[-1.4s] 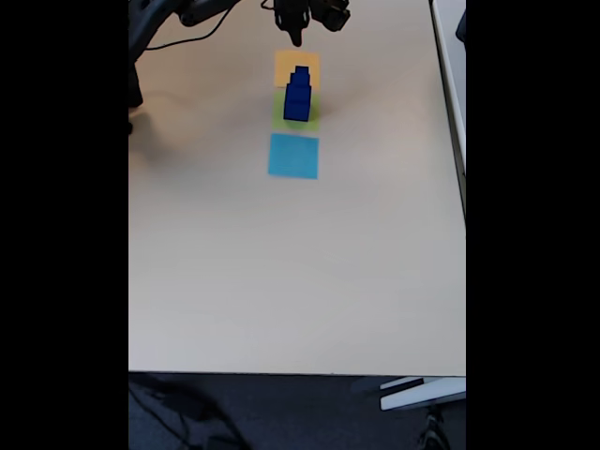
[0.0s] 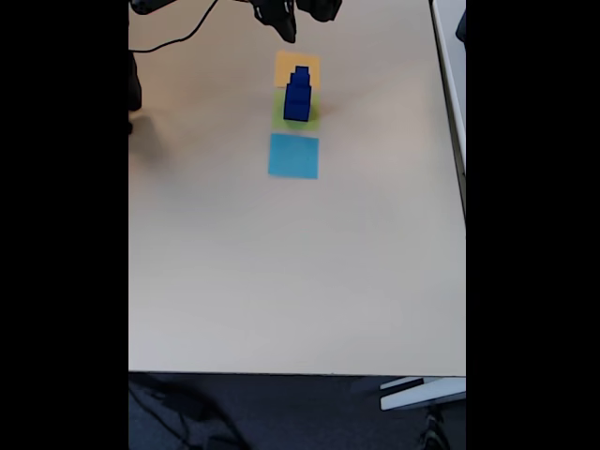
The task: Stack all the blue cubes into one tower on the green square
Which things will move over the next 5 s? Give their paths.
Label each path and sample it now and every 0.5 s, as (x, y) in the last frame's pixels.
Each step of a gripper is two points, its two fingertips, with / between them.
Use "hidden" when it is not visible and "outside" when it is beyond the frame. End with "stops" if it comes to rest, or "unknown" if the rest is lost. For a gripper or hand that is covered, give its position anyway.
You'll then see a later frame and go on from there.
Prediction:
tiny blue cube: (291, 37) (294, 48) (298, 58) (300, 65) stops
gripper: (296, 37)/(296, 39) (304, 49)/(304, 52) (305, 61)/(305, 63) (306, 65)/(306, 68) stops

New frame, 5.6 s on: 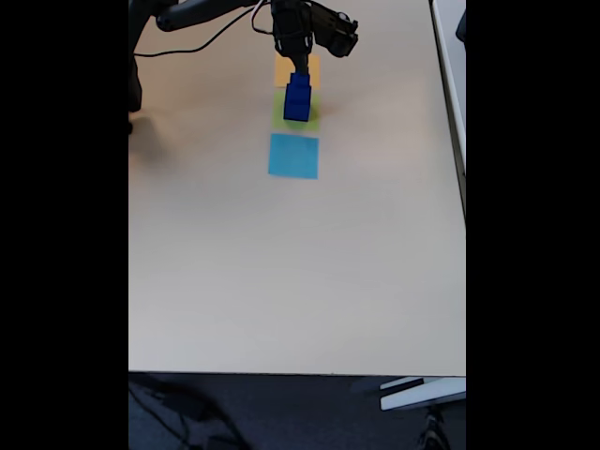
gripper: (308, 68)/(307, 72) (320, 55)/(320, 62) outside outside (216, 17)/(216, 17) (215, 55)/(215, 55) (213, 92)/(213, 92) (208, 118)/(208, 118) (209, 120)/(209, 120) (209, 120)/(209, 120) (210, 113)/(210, 113)

